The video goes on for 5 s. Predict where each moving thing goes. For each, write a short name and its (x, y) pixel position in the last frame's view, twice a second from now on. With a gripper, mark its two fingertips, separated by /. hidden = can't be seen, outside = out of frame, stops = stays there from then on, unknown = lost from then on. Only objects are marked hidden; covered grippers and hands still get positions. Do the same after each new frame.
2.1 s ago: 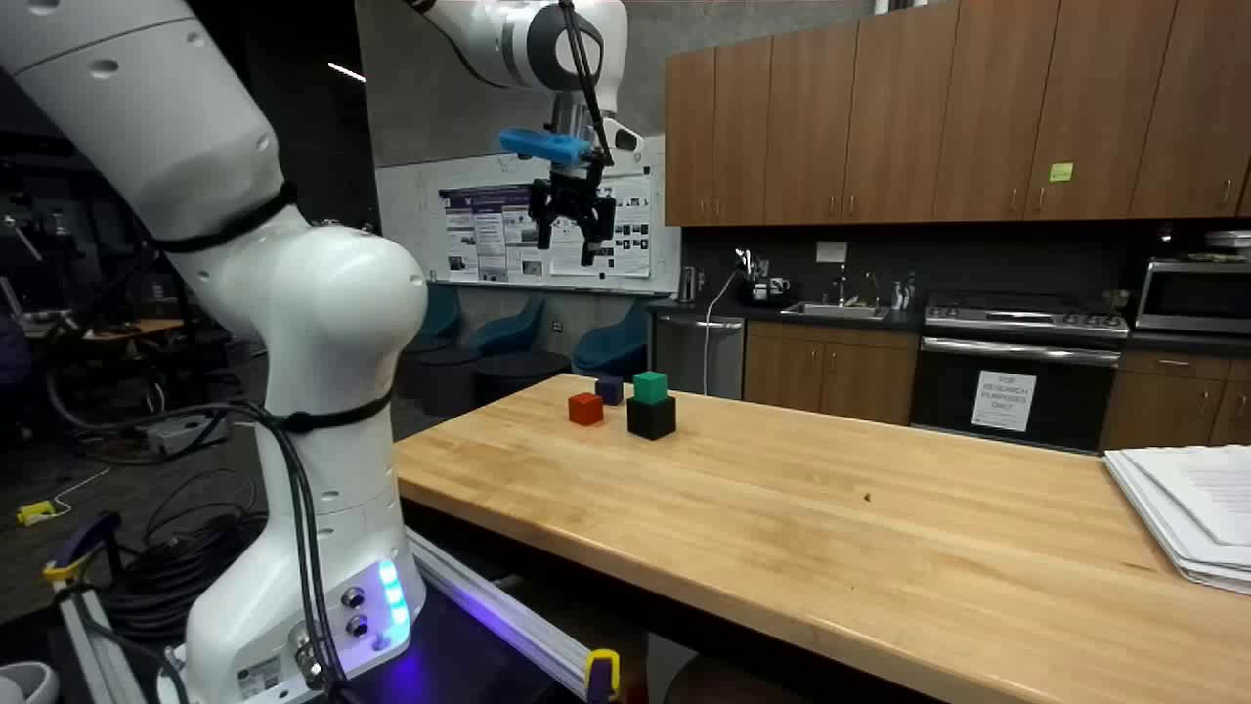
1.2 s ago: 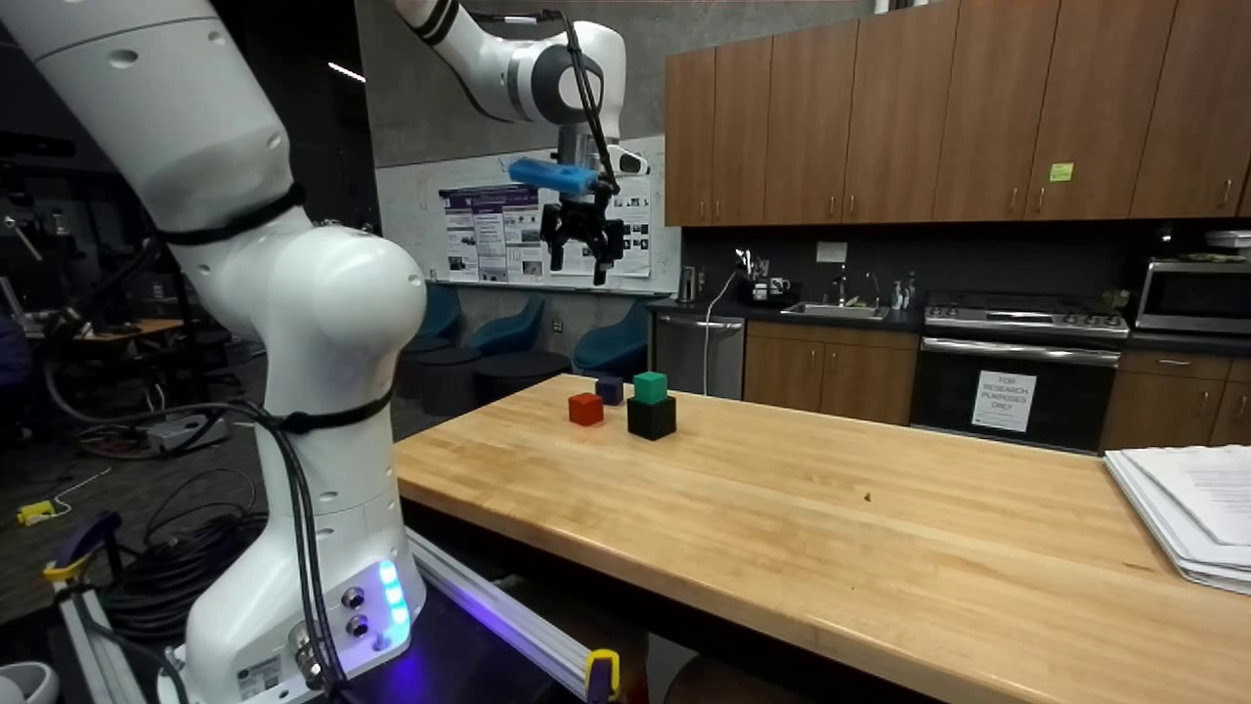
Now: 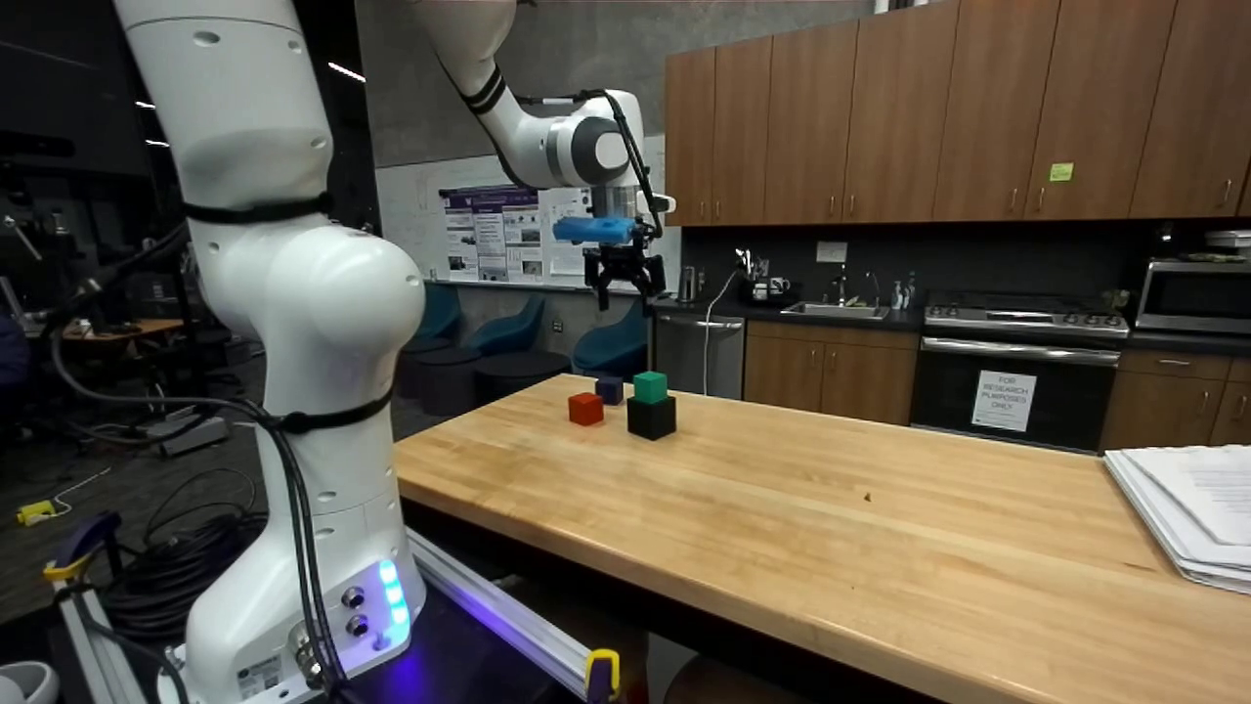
green cube: (651, 387) (651, 387) (651, 387) (651, 387) (651, 387) (654, 386) (664, 383) (686, 382) (695, 395) (695, 405) (702, 416)
gripper: (646, 318)/(606, 312) (651, 337)/(615, 330) (657, 361)/(621, 354) (658, 379)/(623, 371) (666, 388)/(634, 380) (661, 396)/(642, 392) (673, 389)/(655, 384) (699, 392)/(681, 387) (702, 404)/(684, 397) (703, 414)/(684, 408) (711, 425)/(692, 419)

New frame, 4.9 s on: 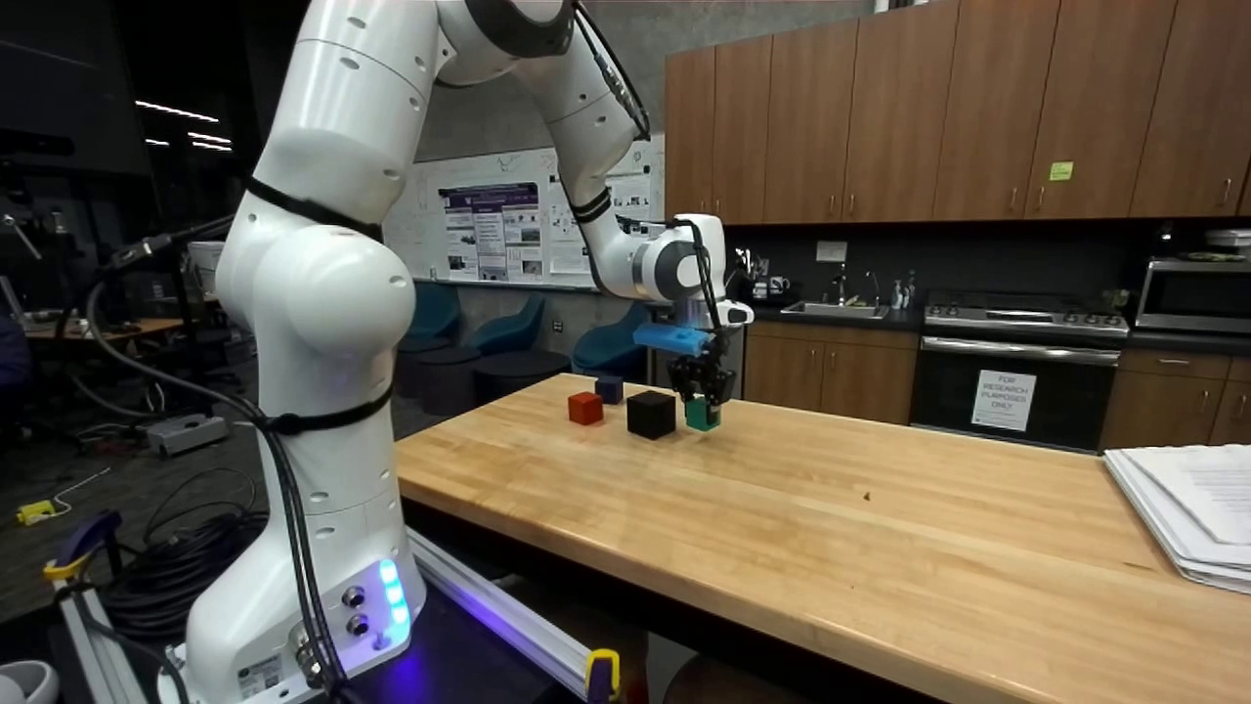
gripper: (710, 424)/(691, 418) (716, 428)/(696, 421) (721, 400)/(685, 390) (697, 354)/(660, 346) (673, 292)/(638, 280) (634, 278)/(599, 267) (608, 288)/(573, 278) (590, 296)/(557, 285) (590, 296)/(558, 286) (590, 299)/(559, 289) (600, 317)/(567, 310)

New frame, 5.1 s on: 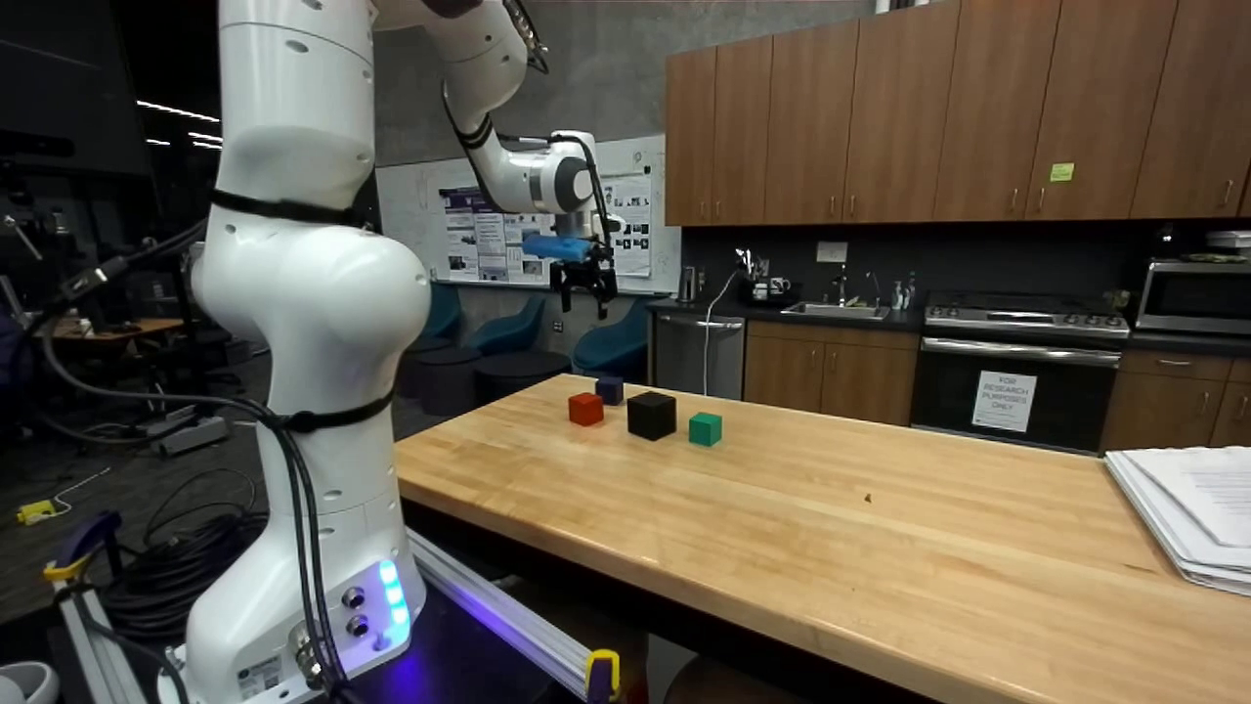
dark blue cube: (610, 389) (610, 389) (610, 389) (610, 389) (608, 390) (606, 386) (609, 363) (614, 350) (621, 359) (623, 364) (627, 367)
gripper: (602, 319)/(568, 313) (616, 337)/(581, 333) (620, 358)/(584, 354) (621, 376)/(584, 374) (624, 386)/(587, 385) (617, 393)/(596, 393) (622, 370)/(601, 370) (625, 355)/(604, 352) (635, 369)/(614, 365) stops

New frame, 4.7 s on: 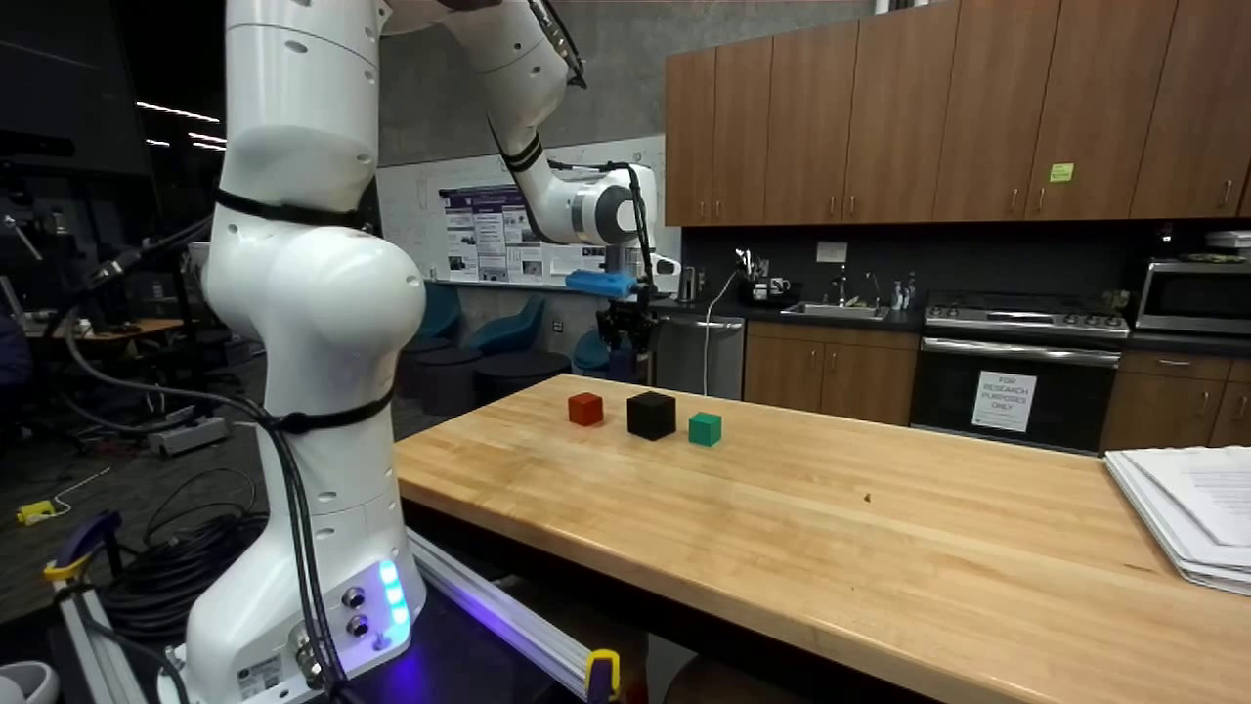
dark blue cube: (623, 364) (629, 369) (635, 374) (641, 380) (645, 386) stops
gripper: (636, 373)/(616, 367) (643, 372)/(623, 366) (650, 379)/(630, 374) (651, 388)/(631, 383) (655, 393)/(635, 388) (660, 389)/(635, 383) (654, 365)/(620, 359) (617, 352)/(583, 347) (590, 368)/(559, 361) (588, 393)/(559, 385) (596, 404)/(566, 395)

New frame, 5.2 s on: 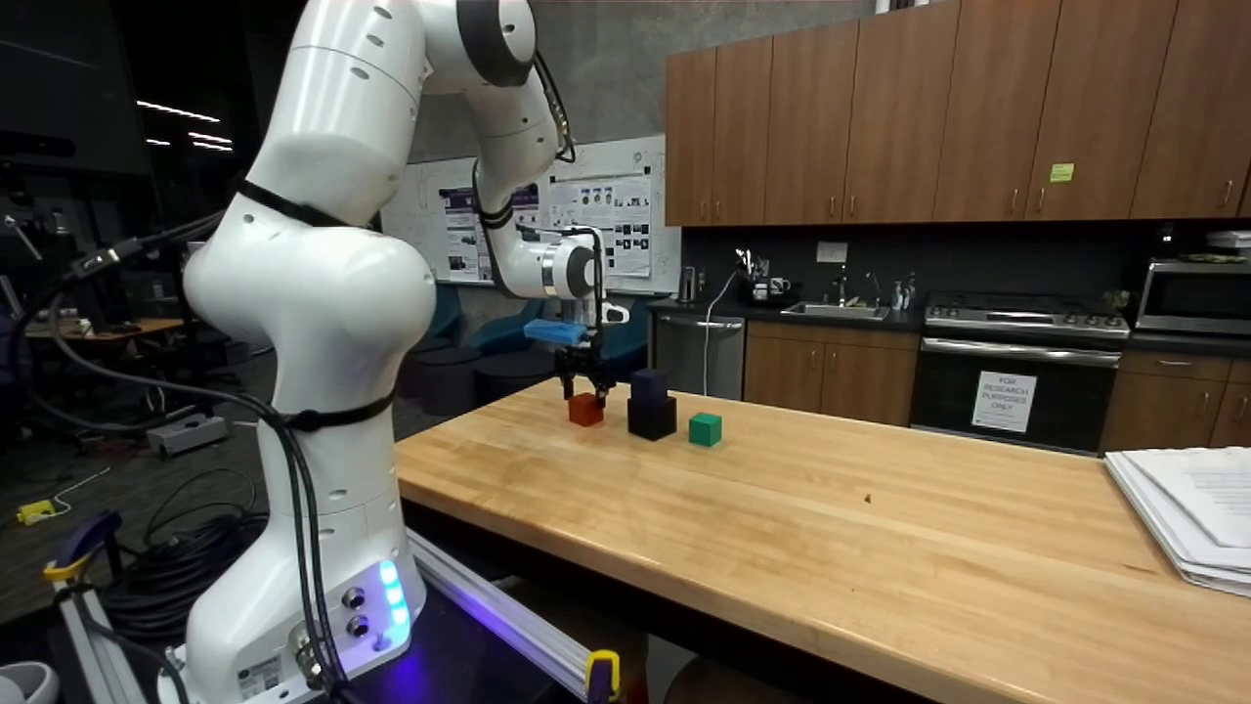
red cube: (584, 409) (586, 400) (592, 375) (598, 350) (620, 344) (632, 342) (637, 346) (639, 351) stops
gripper: (599, 408)/(570, 399) (595, 409)/(577, 404) (599, 383)/(581, 379) (606, 351)/(587, 347) (629, 346)/(609, 342) (642, 344)/(621, 340) (649, 348)/(628, 344) stops

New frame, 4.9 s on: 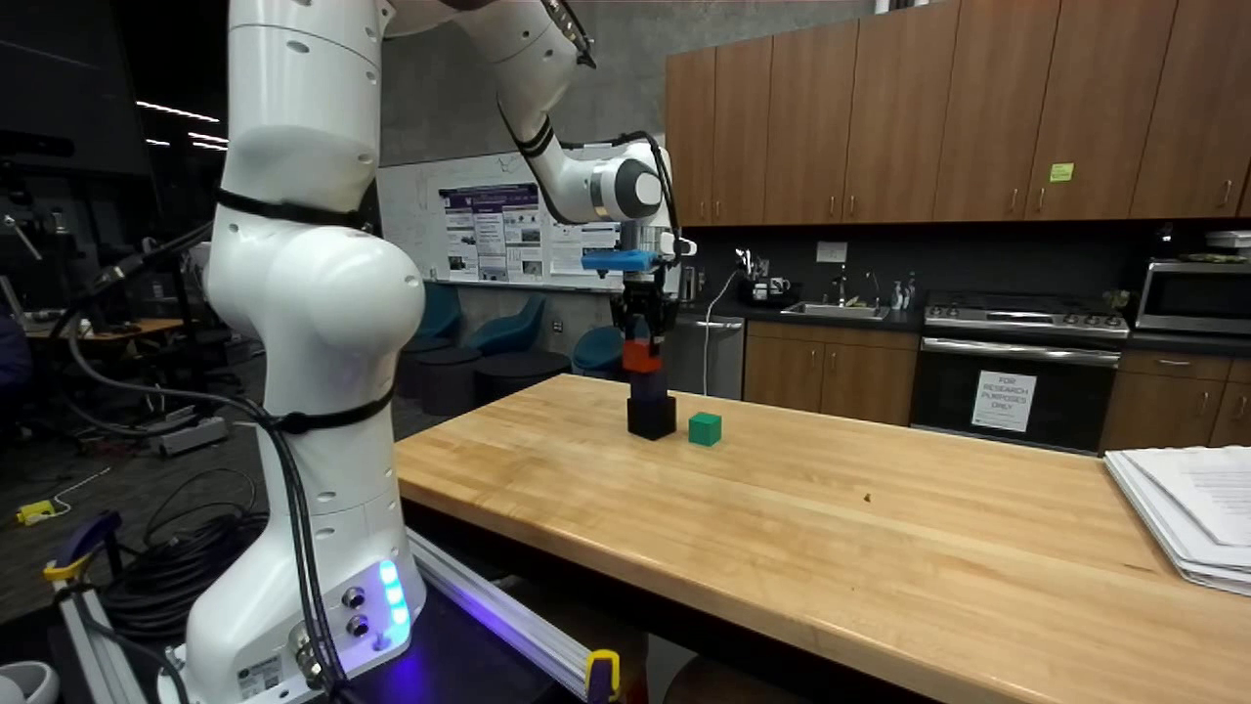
gripper: (652, 357)/(631, 353) (654, 359)/(633, 356) (656, 362)/(633, 358) (667, 349)/(631, 343) (673, 338)/(642, 328) (677, 344)/(662, 332) (665, 353)/(668, 341) (657, 351)/(668, 338) (662, 350)/(673, 337) (662, 350)/(673, 337) (676, 354)/(688, 341)

